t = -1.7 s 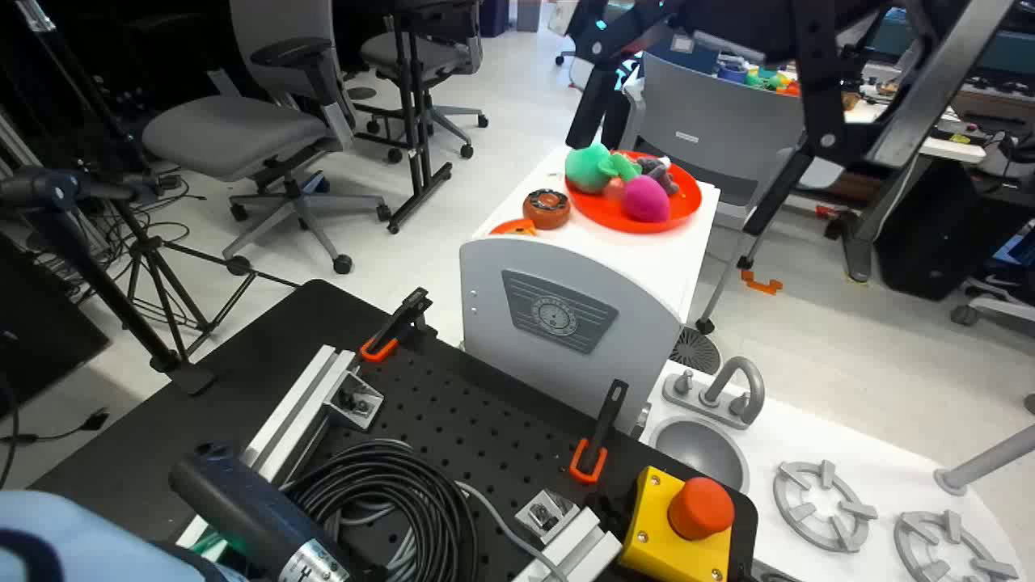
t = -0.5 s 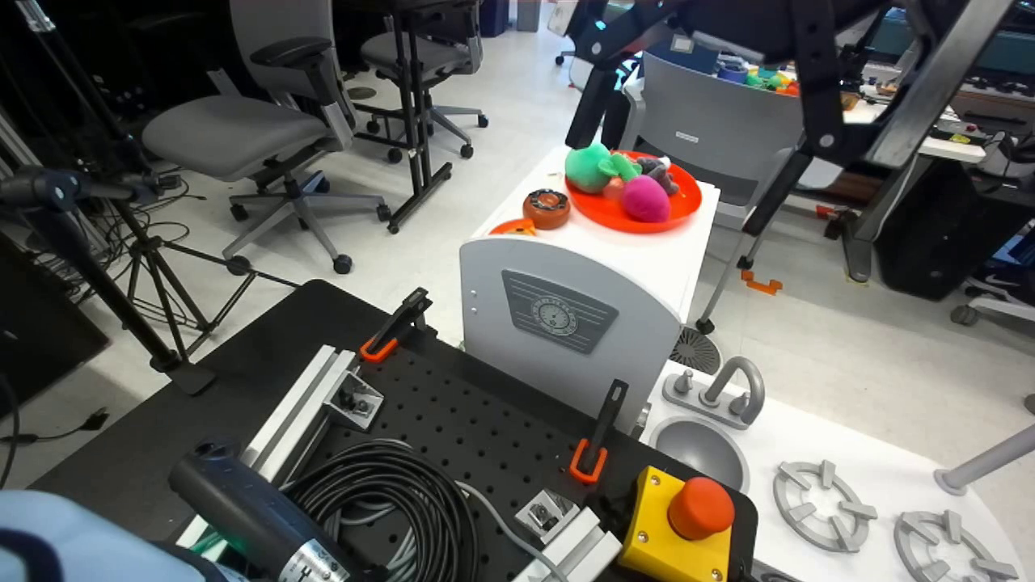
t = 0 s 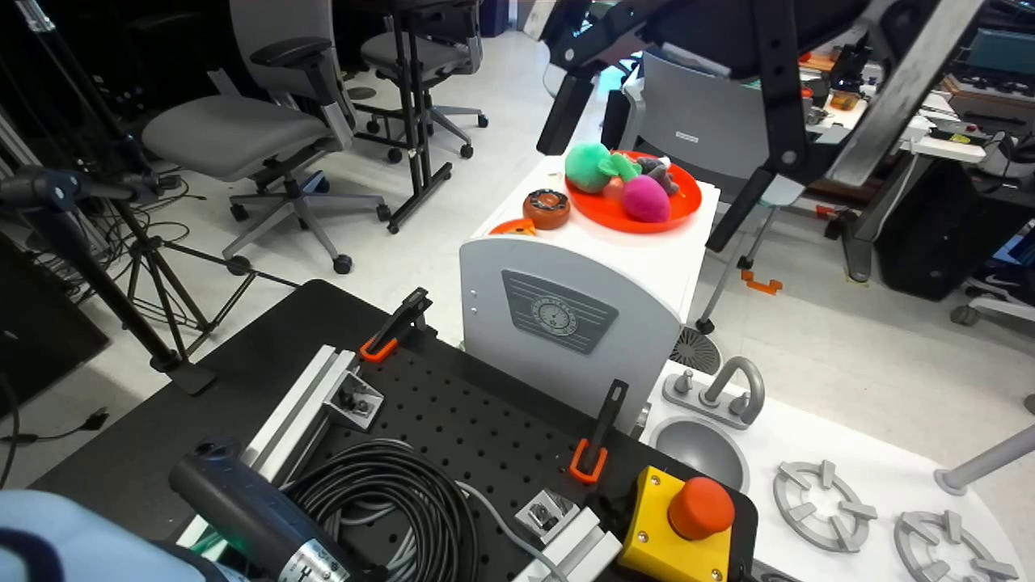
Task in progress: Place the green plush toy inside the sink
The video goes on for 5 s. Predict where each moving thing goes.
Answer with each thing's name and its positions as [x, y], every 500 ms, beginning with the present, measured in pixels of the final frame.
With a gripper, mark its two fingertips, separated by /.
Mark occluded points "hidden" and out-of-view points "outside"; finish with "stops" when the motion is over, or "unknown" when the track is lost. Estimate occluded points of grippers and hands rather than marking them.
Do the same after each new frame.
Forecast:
gripper: [715, 244]/[562, 160] [715, 244]/[562, 160] [736, 226]/[591, 151] [756, 177]/[624, 122] [759, 125]/[646, 90] [757, 101]/[665, 68] [744, 106]/[659, 70] [744, 106]/[659, 70] [745, 107]/[661, 70] [743, 103]/[660, 73] [702, 93]/[621, 74]

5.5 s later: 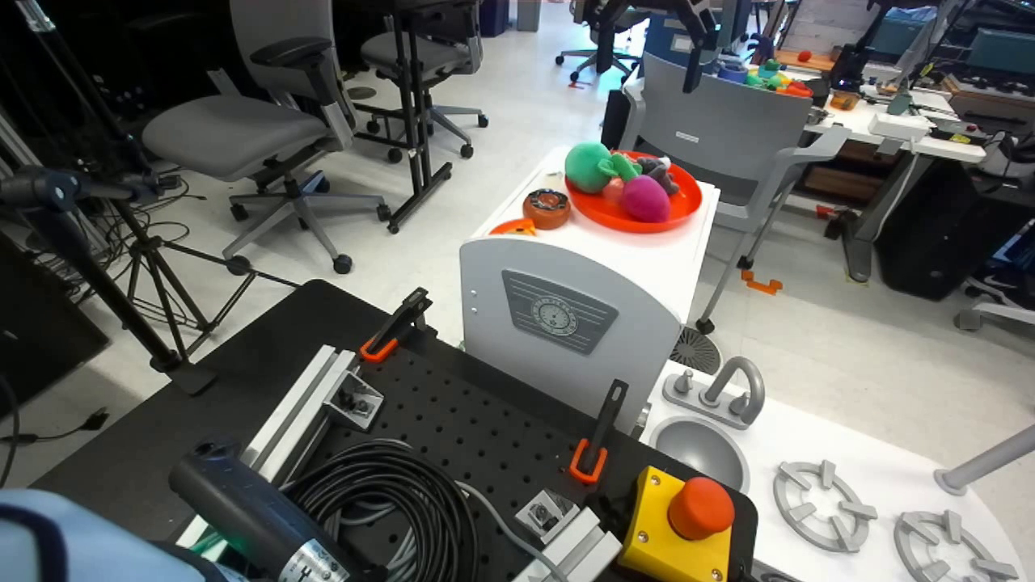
gripper: [687, 90]/[608, 74] [689, 101]/[608, 83] [691, 103]/[609, 85] [694, 100]/[613, 81] [692, 89]/[612, 72] [656, 98]/[583, 90] [627, 115]/[558, 108] [623, 137]/[555, 130] [626, 149]/[558, 142] [634, 142]/[567, 135] [634, 143]/[568, 137]

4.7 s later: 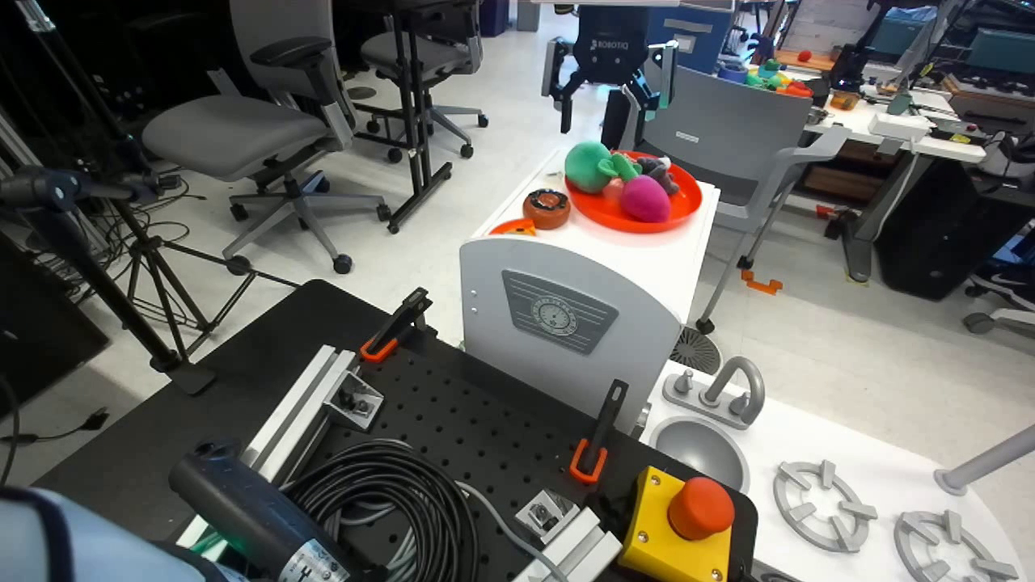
gripper: [635, 141]/[569, 133] [630, 149]/[564, 142] [620, 162]/[556, 156] [621, 162]/[556, 156] [619, 158]/[554, 153] [614, 154]/[549, 150] [612, 153]/[547, 150] [607, 152]/[542, 149] [605, 161]/[540, 154] [614, 168]/[548, 156] [640, 157]/[574, 143]

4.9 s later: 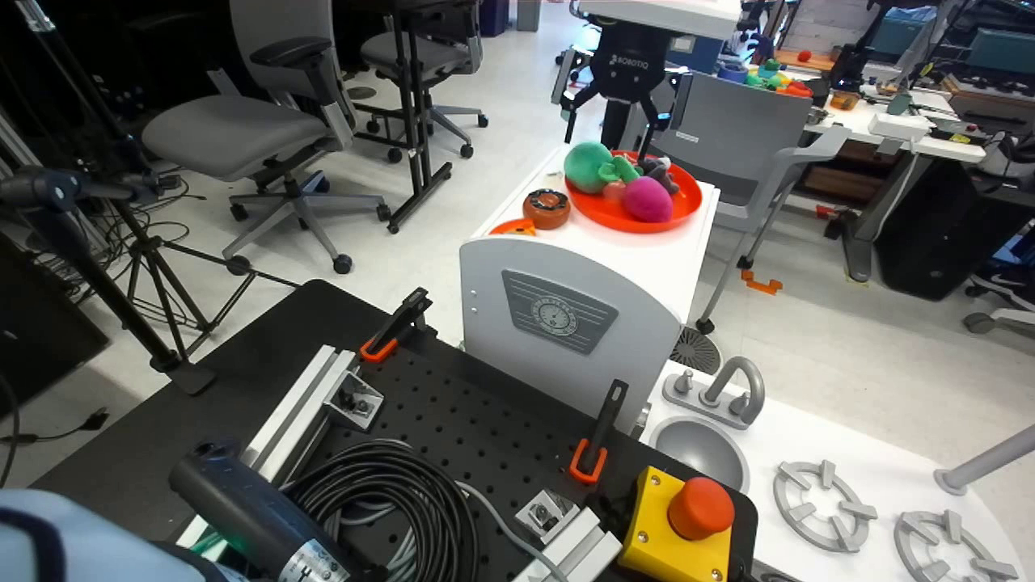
gripper: [637, 158]/[571, 144] [643, 154]/[576, 139] [636, 151]/[570, 138] [616, 150]/[551, 143] [622, 154]/[556, 147] [618, 168]/[553, 159] [622, 163]/[556, 155] [627, 154]/[562, 146] stops

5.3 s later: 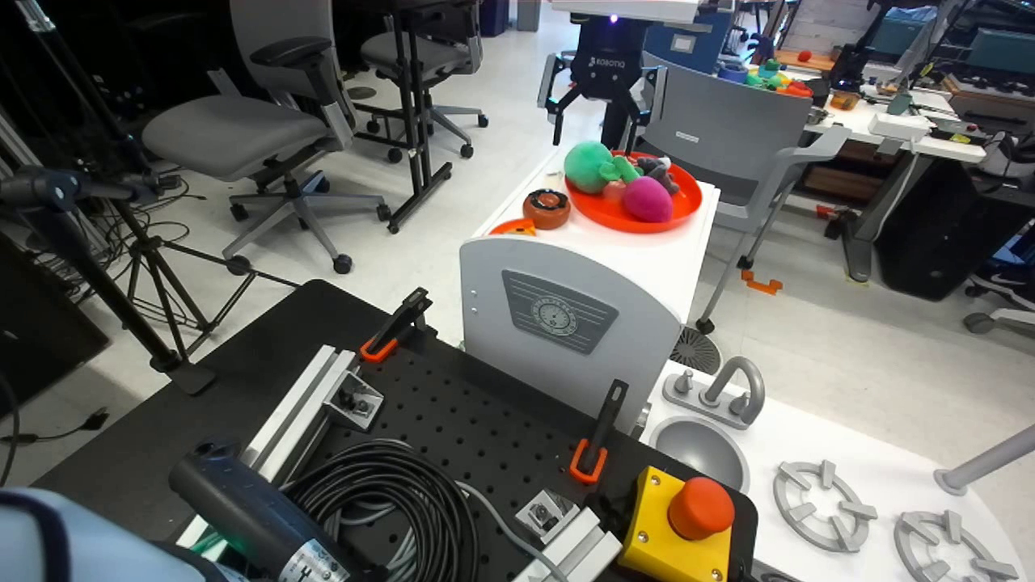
green plush toy: [589, 168] [590, 169] [591, 169] [592, 169] [594, 163] [602, 147] [615, 137] [627, 127] [655, 124] [705, 131] [751, 140]
gripper: [624, 155]/[560, 146] [612, 161]/[571, 155] [597, 162]/[587, 161] [596, 162]/[588, 161] [597, 155]/[590, 154] [608, 137]/[600, 137] [614, 127]/[606, 127] [629, 117]/[621, 116] [661, 115]/[652, 112] [710, 125]/[701, 121] [759, 134]/[750, 129]

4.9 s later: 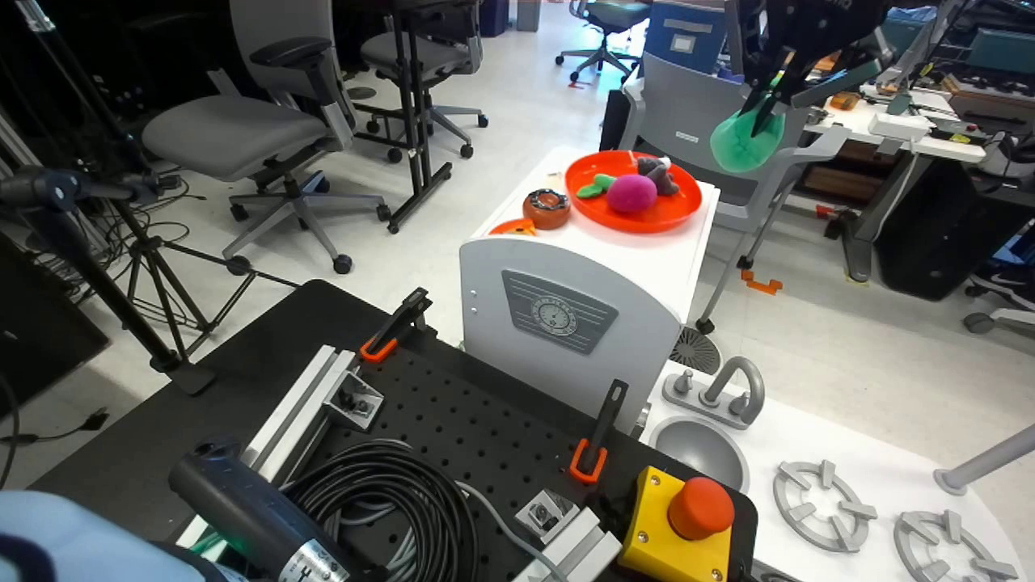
green plush toy: [747, 139] [778, 150] [809, 160] [820, 174] [826, 202] [826, 230] [818, 243] [789, 285] [720, 400] [692, 454] [686, 454]
gripper: [752, 133]/[743, 128] [788, 143]/[779, 137] [815, 154]/[806, 147] [826, 170]/[818, 162] [834, 200]/[826, 193] [826, 227]/[818, 221] [818, 241]/[811, 235] [829, 247]/[806, 228] [857, 256]/[797, 208] [863, 256]/[796, 203] [855, 240]/[782, 193]

